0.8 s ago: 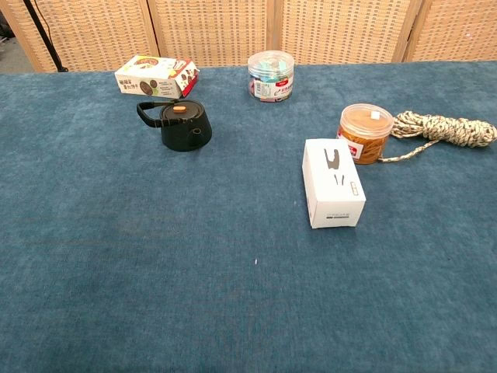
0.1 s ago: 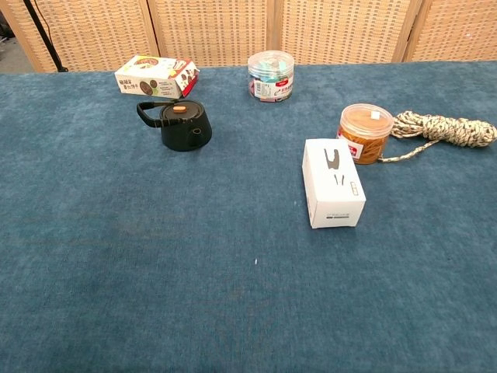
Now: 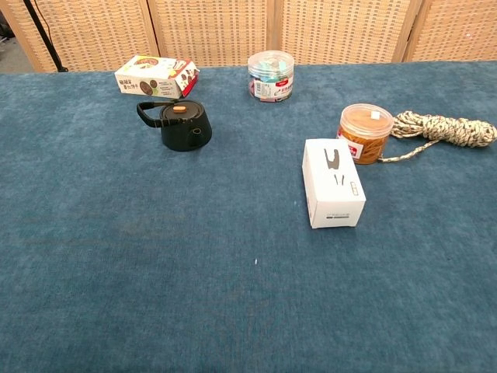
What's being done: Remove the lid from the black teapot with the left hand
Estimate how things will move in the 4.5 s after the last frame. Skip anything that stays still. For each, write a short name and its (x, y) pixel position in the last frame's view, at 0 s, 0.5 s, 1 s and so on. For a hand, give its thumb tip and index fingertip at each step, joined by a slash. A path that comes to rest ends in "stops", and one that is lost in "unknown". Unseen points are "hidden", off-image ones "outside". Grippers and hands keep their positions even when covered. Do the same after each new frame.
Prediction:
black teapot lid with orange knob: (181, 112) (181, 112) (181, 112) (181, 112) (181, 112) (181, 112) (181, 104) (175, 88) (136, 115) (117, 153)
left robot hand: outside (96, 84)/(121, 42) (135, 84)/(151, 61) (161, 98)/(171, 86) (170, 113)/(178, 101) (175, 115)/(181, 105) (176, 106)/(180, 98) (169, 89)/(173, 80) (129, 117)/(133, 107) (110, 155)/(114, 145)

